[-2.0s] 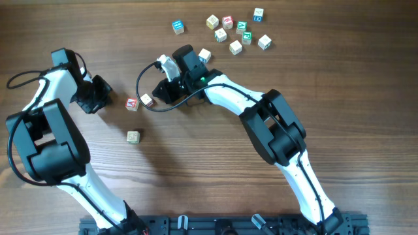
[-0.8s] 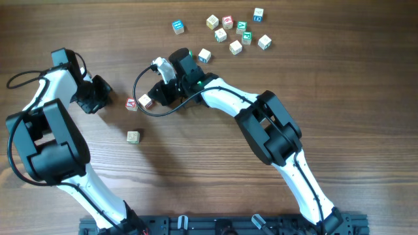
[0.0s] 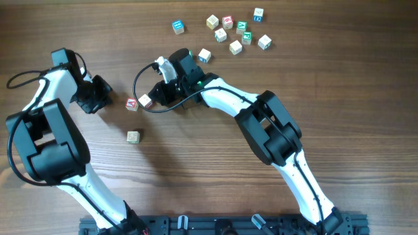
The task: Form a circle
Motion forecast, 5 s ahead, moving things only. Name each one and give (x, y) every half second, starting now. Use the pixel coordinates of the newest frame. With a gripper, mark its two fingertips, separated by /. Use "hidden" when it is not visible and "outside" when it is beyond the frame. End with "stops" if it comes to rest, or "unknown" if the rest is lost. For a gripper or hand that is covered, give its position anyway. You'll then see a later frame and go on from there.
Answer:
robot's left gripper: (112, 101)/(112, 101) (112, 101)/(112, 101) (112, 101)/(112, 101) (112, 101)/(112, 101) (111, 101)/(111, 101) (111, 101)/(111, 101) (111, 101)/(111, 101) (111, 101)/(111, 101) (111, 96)/(111, 96) (141, 87)/(141, 87) (138, 95)/(138, 95)
robot's right gripper: (150, 96)/(150, 96) (154, 93)/(154, 93) (157, 91)/(157, 91) (152, 96)/(152, 96) (151, 98)/(151, 98) (149, 96)/(150, 96) (150, 94)/(150, 94) (147, 96)/(147, 95) (158, 87)/(159, 87) (175, 77)/(175, 77) (175, 77)/(175, 77)

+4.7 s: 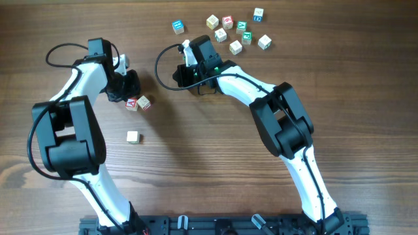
robot's left gripper: (139, 93)/(139, 93) (138, 95)/(138, 95) (138, 96)/(138, 96) (138, 96)/(138, 96) (138, 96)/(138, 96) (132, 85)/(132, 85) (132, 90)/(132, 90) (133, 92)/(133, 92) (133, 95)/(133, 95) (133, 96)/(134, 96) (136, 94)/(136, 94)

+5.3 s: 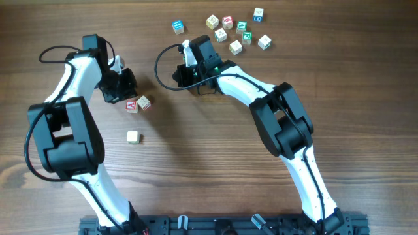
robot's left gripper: (137, 95)/(137, 95) (137, 97)/(137, 97) (137, 97)/(137, 97) (137, 98)/(137, 98) (137, 98)/(137, 98) (137, 99)/(137, 99) (133, 89)/(133, 89) (79, 73)/(79, 73) (25, 96)/(47, 65) (8, 113)/(20, 77) (19, 118)/(29, 83)
robot's right gripper: (175, 77)/(175, 77) (175, 77)/(175, 77) (175, 77)/(175, 77) (175, 77)/(175, 77) (175, 77)/(175, 77) (175, 77)/(175, 77) (175, 77)/(175, 77) (196, 85)/(196, 85) (137, 124)/(168, 121) (125, 135)/(155, 135) (141, 151)/(152, 149)

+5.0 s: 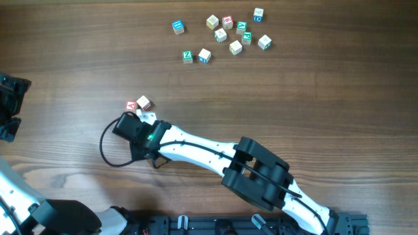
robot's right gripper: (140, 151)/(151, 149) (126, 154)/(153, 142) (129, 157)/(141, 147) (130, 157)/(149, 137) (140, 143)/(142, 140) (126, 150)/(149, 130) (120, 143)/(136, 131) (130, 141)/(134, 137) (150, 130)/(155, 125) (143, 123)/(149, 119) (143, 123)/(150, 120)

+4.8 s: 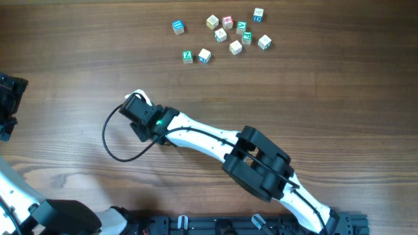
robot's right gripper: (142, 124)/(148, 120) (142, 124)/(149, 120) (137, 128)/(151, 119) (153, 135)/(165, 129) (152, 131)/(152, 131) (147, 131)/(147, 131) (142, 129)/(143, 128) (144, 130)/(145, 130) (143, 133)/(143, 133) (144, 128)/(145, 128) (144, 126)/(145, 126)

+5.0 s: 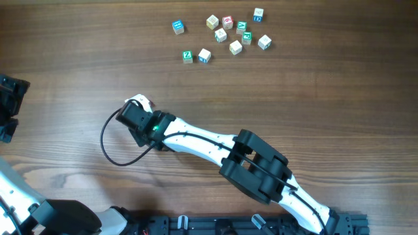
robot's left gripper: (16, 118)/(27, 84) (16, 118)/(27, 84) (16, 118)/(27, 84) (16, 118)/(27, 84) (16, 118)/(27, 84) (16, 118)/(27, 84) (16, 118)/(27, 84) (16, 118)/(27, 84) (20, 122)/(31, 87) (9, 120)/(22, 85) (8, 118)/(20, 84)
robot's right gripper: (144, 126)/(145, 126) (143, 125)/(143, 125) (145, 125)/(146, 124) (147, 122)/(147, 122) (144, 124)/(144, 123) (142, 123)/(142, 122) (141, 122)/(142, 122) (153, 129)/(153, 129) (188, 75)/(188, 75) (183, 73)/(183, 73) (172, 78)/(172, 78)

